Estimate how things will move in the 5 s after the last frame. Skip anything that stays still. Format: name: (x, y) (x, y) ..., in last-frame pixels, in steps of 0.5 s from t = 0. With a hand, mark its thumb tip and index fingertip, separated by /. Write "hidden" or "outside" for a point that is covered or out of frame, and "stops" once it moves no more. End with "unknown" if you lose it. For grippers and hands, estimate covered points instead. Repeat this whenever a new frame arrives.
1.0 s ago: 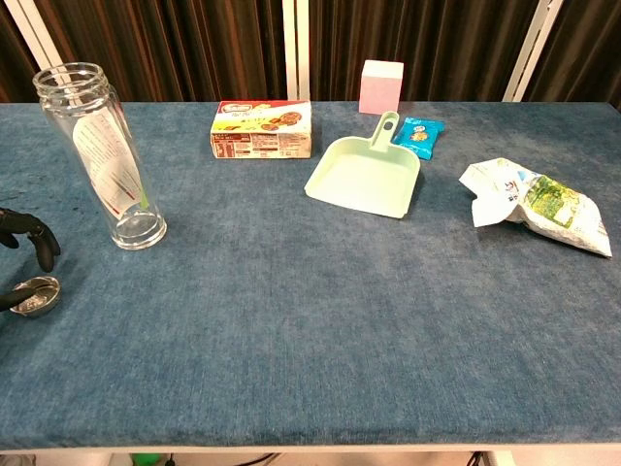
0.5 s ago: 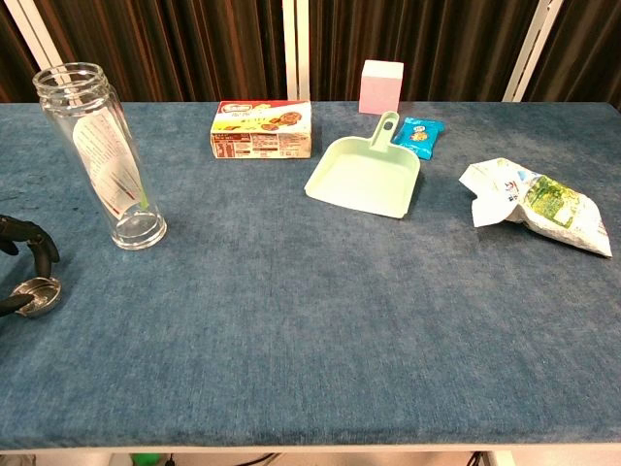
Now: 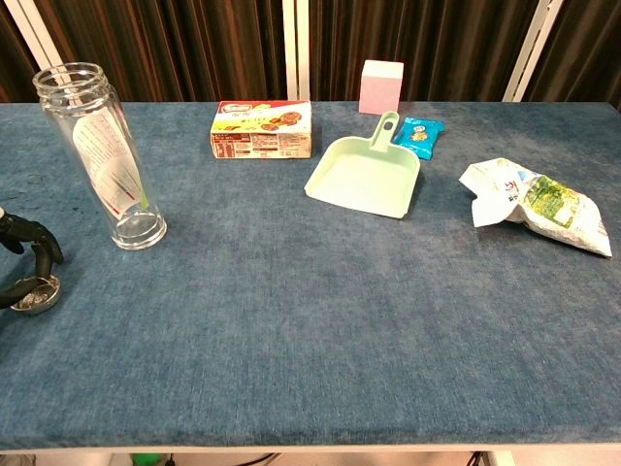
small metal tea strainer: (36, 294) (36, 293) (34, 288) hidden hidden hidden (34, 49) (55, 63) (68, 77) (74, 91) (77, 96)
left black robot hand: (42, 282)/(43, 280) (43, 282)/(41, 281) (39, 279)/(37, 277) outside outside outside (26, 27)/(31, 28) (48, 47)/(52, 46) (63, 63)/(67, 61) (68, 66)/(78, 25) (38, 47)/(45, 2)

